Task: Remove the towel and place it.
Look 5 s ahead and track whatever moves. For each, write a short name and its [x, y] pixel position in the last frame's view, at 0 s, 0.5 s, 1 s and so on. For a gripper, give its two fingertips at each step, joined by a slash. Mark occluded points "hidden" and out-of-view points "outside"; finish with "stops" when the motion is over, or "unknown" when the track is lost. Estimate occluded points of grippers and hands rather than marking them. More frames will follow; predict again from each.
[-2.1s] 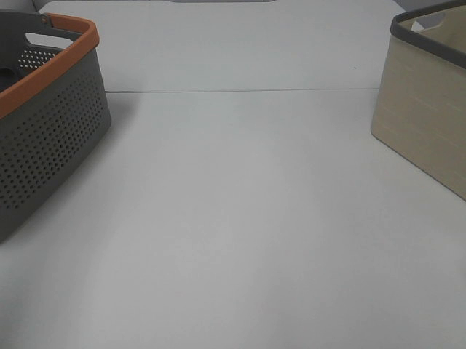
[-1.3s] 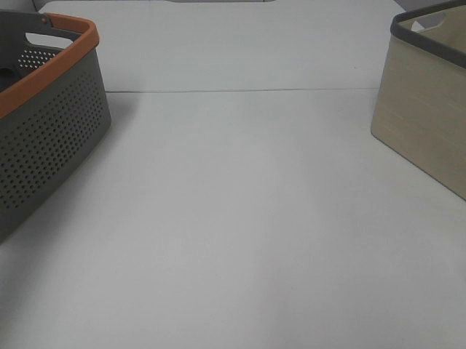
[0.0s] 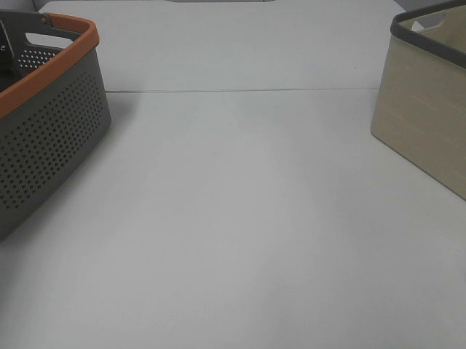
dark grey towel: hidden hidden hidden hidden hidden [4, 75] [4, 65] [87, 64] [183, 65] [243, 69] [263, 82]
right gripper: outside outside outside outside outside outside outside outside outside [434, 180]/[446, 150] [357, 136]/[387, 113]

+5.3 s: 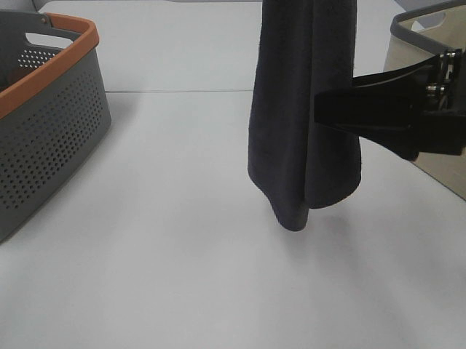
dark grey towel: [306, 91] [290, 92] [275, 93] [261, 95] [268, 93] [277, 96] [280, 105] [300, 113] [304, 117] [307, 121] [307, 123]
right gripper: [315, 108]/[347, 92] [297, 127]/[326, 109] [279, 146]/[306, 127] [253, 178]/[276, 154] [218, 209]/[231, 184] [215, 183]/[222, 177] [229, 189]/[234, 183] [268, 198]/[273, 192] [287, 207]/[292, 200] [306, 215]/[310, 208] [328, 205]/[332, 198]

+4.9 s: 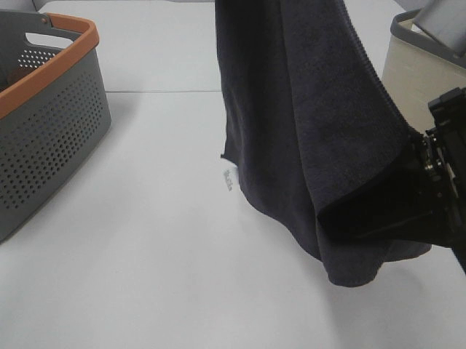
dark grey towel: [309, 124] [299, 120] [288, 116] [267, 88] [258, 51] [242, 52] [236, 87] [237, 120] [237, 142] [244, 165] [242, 170]
left gripper: outside outside outside outside outside [179, 42]/[185, 44] [172, 77]/[178, 79] [164, 127]/[170, 129] [164, 156]/[170, 159] [156, 179]/[166, 184] [146, 153]/[182, 165]
right gripper: [320, 222]/[324, 214] [353, 160]/[356, 152] [386, 97]/[387, 90] [339, 55]/[338, 49] outside [284, 54]/[288, 55] [288, 88]/[292, 90] [298, 136]/[303, 138] [312, 166]/[317, 166] [311, 187]/[326, 179] [313, 168]/[353, 153]

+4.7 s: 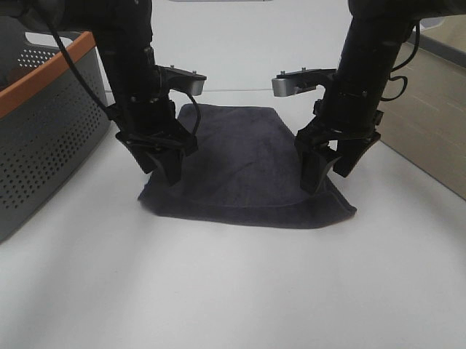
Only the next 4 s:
left gripper: [147, 172]/[174, 184] [145, 136]/[190, 148] [102, 63]/[167, 73] outside outside outside outside outside outside
right gripper: [309, 193]/[342, 175] [316, 146]/[362, 134] [343, 53]/[399, 54] outside outside outside outside outside outside

